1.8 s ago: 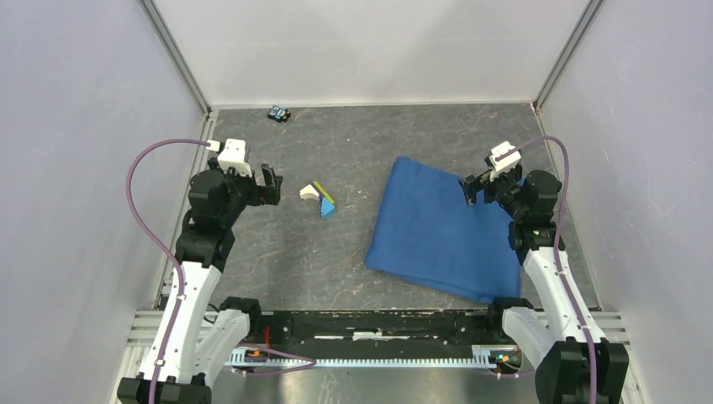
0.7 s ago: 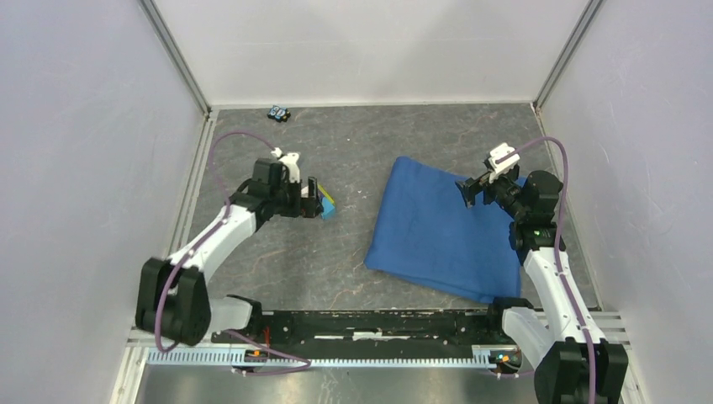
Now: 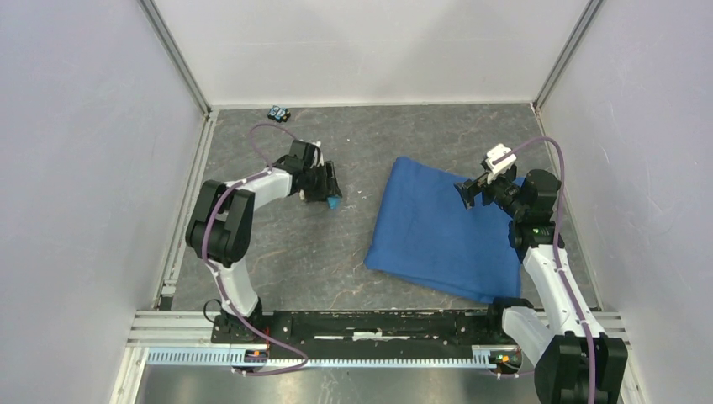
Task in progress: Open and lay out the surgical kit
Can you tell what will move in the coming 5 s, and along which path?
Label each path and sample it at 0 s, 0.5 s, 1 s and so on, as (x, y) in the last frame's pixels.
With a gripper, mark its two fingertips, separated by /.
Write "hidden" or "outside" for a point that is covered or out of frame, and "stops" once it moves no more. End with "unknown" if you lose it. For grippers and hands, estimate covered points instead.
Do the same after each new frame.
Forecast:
blue surgical drape pack: (448, 230) (448, 230) (448, 230) (448, 230) (448, 230) (448, 230) (448, 230) (448, 230) (448, 230) (442, 222) (419, 199)
small white block: (309, 193) (316, 161) hidden hidden hidden hidden (311, 127) stops
light blue wedge block: (333, 202) (341, 169) (340, 154) (338, 139) (337, 133) stops
robot's left gripper: (326, 199)/(341, 195) (336, 167)/(348, 163) (330, 138)/(344, 129) (324, 144)/(345, 135) (367, 194)/(388, 196) (379, 215)/(400, 214) (379, 218)/(400, 216) (378, 218)/(399, 216) (378, 217)/(399, 216) (383, 220)/(397, 217) (356, 198)/(368, 191)
robot's right gripper: (455, 182)/(482, 162) (454, 185)/(480, 165) (455, 185)/(481, 165) (469, 190)/(498, 173) (506, 216)/(539, 206) (509, 224)/(536, 221) (528, 219)/(559, 216) (506, 224)/(534, 217) (497, 234)/(524, 230) (489, 228)/(504, 226) (458, 198)/(472, 196)

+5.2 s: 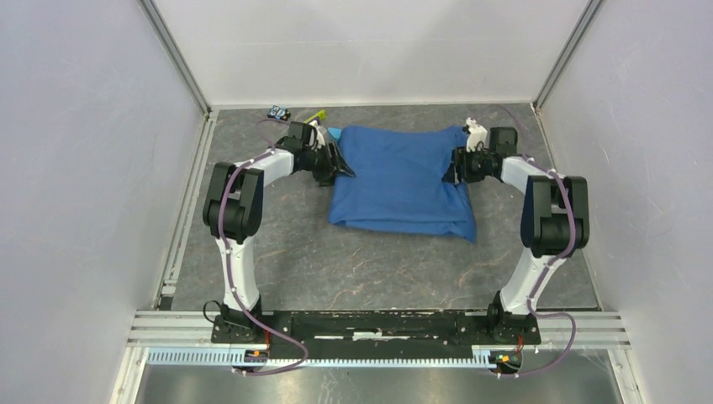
blue surgical drape pack: (402, 181) (386, 160) (386, 158) stops
light blue wedge block: (335, 134) hidden hidden hidden hidden hidden hidden (314, 128) stops
robot's left gripper: (343, 182)/(354, 175) (327, 166)/(339, 157) (324, 165)/(336, 156) (328, 163)/(341, 154) (333, 162)/(345, 153) (330, 162)/(343, 153) (328, 162)/(342, 151) (318, 128)/(340, 122) (399, 150)/(413, 171) (409, 163)/(418, 184) (412, 169)/(420, 189)
robot's right gripper: (442, 179)/(455, 177) (424, 157)/(436, 155) (420, 156)/(433, 153) (424, 155)/(436, 153) (428, 152)/(440, 149) (424, 149)/(436, 146) (421, 148)/(434, 144) (453, 125)/(475, 119) (470, 169)/(495, 159) (485, 192)/(510, 184) (484, 196)/(507, 189)

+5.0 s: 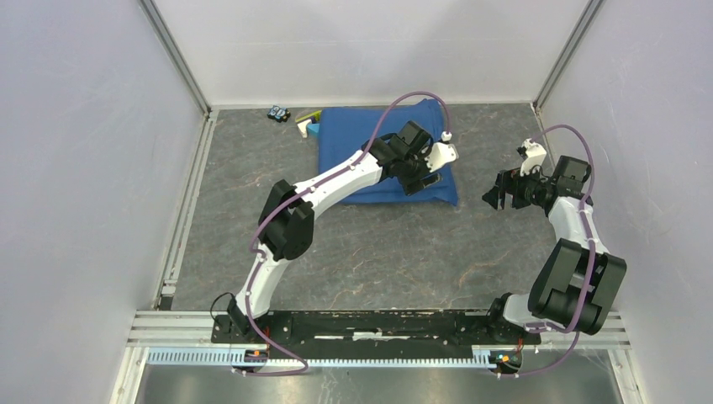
blue surgical drape pack: (385, 154) (385, 154) (385, 154) (369, 150) (338, 150) (335, 159) stops
robot's left gripper: (412, 169)/(420, 189) (413, 177)/(418, 190) (416, 182)/(416, 182) (374, 127)/(374, 127) (240, 162)/(240, 162) (198, 195)/(230, 187) (204, 156)/(235, 149) (222, 171)/(252, 165) (223, 174)/(252, 168) (223, 173)/(252, 167) (225, 167)/(254, 162)
robot's right gripper: (484, 196)/(506, 189) (483, 199)/(505, 192) (482, 200)/(503, 193) (481, 199)/(502, 193) (481, 200)/(502, 193) (479, 199)/(500, 192) (425, 182)/(442, 158) (360, 211)/(360, 183) (349, 201)/(346, 181) (348, 179)/(348, 178) (373, 135)/(385, 116)

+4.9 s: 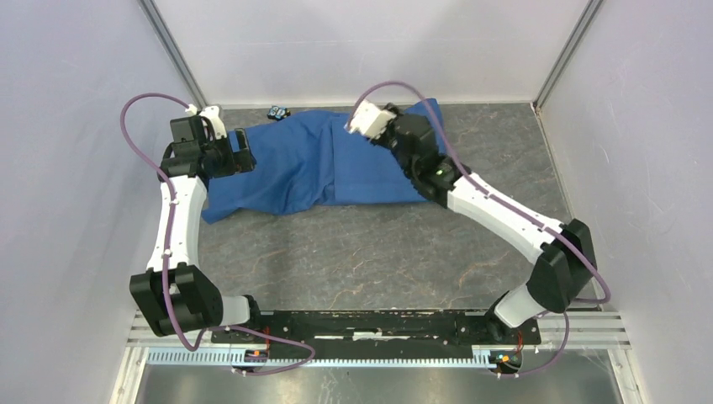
blue surgical drape pack: (332, 160) (332, 160) (332, 160) (332, 160) (349, 160) (371, 160) (382, 160) stops
robot's left gripper: (225, 167)/(254, 162) (224, 167)/(253, 162) (224, 167)/(253, 162) (224, 167)/(253, 162) (226, 166)/(255, 161) (231, 165)/(259, 160) (239, 165)/(265, 160) (225, 187)/(250, 191) (198, 168)/(222, 181) (196, 159)/(224, 168) (224, 120)/(252, 123)
robot's right gripper: (386, 125)/(397, 111) (348, 203)/(347, 175) (349, 196)/(347, 179) (353, 175)/(353, 175) (467, 115)/(467, 115) (536, 185)/(572, 186) (491, 162)/(522, 149) (488, 191)/(512, 173) (501, 184)/(524, 164) (502, 181)/(529, 163) (508, 112)/(531, 101)

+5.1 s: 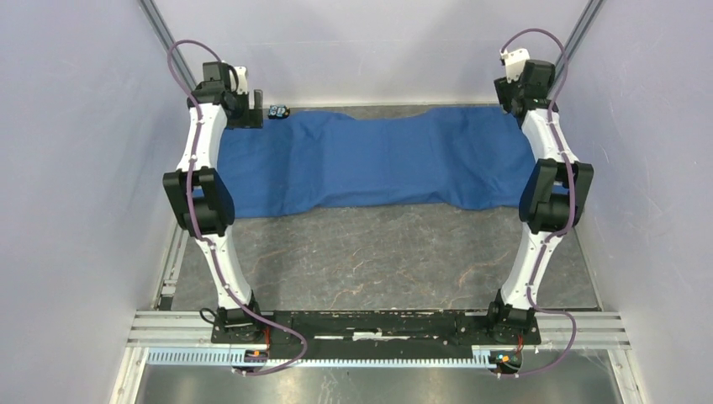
robot's left gripper: (235, 127)/(262, 126) (249, 129)/(273, 125) (250, 137)/(275, 133) (249, 133)/(274, 128) (249, 132)/(274, 127) (248, 132)/(274, 127) (248, 132)/(274, 127) (248, 132)/(274, 127) (252, 129)/(276, 123) (270, 160)/(290, 150) (253, 160)/(279, 157)
robot's right gripper: (509, 102)/(531, 94) (509, 123)/(532, 116) (448, 128)/(476, 113) (445, 127)/(470, 114) (449, 124)/(475, 113) (466, 144)/(491, 133) (485, 145)/(512, 136) (490, 139)/(517, 130) (490, 105)/(520, 103) (469, 144)/(495, 140) (474, 167)/(500, 156)

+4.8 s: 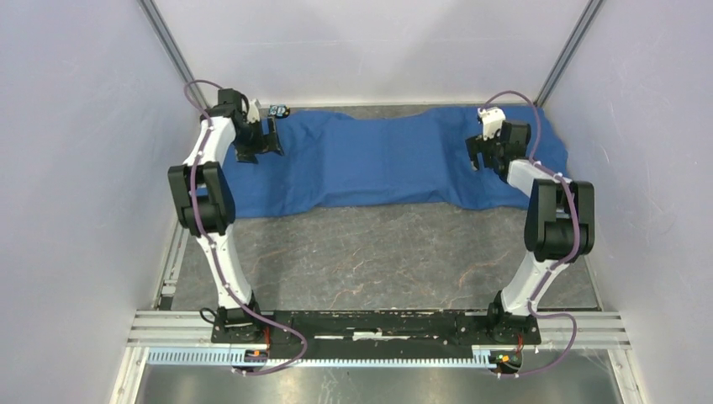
blue surgical drape pack: (385, 161) (385, 161) (385, 161) (385, 161) (385, 161) (385, 161) (385, 161) (385, 161) (385, 163) (384, 171) (382, 181)
robot's left gripper: (260, 162)/(283, 155) (253, 175)/(279, 181) (240, 197)/(262, 210) (238, 199)/(256, 211) (243, 179)/(263, 196) (275, 196)/(287, 218) (279, 198)/(289, 221) (283, 210)/(283, 210) (280, 210)/(280, 210) (275, 220)/(275, 220) (268, 233)/(270, 237)
robot's right gripper: (474, 158)/(501, 149) (476, 186)/(500, 172) (482, 189)/(504, 172) (489, 192)/(509, 173) (489, 209)/(507, 187) (464, 224)/(475, 199) (465, 213)/(475, 190) (468, 209)/(471, 202) (470, 209)/(470, 209) (471, 220)/(471, 220) (471, 237)/(472, 231)

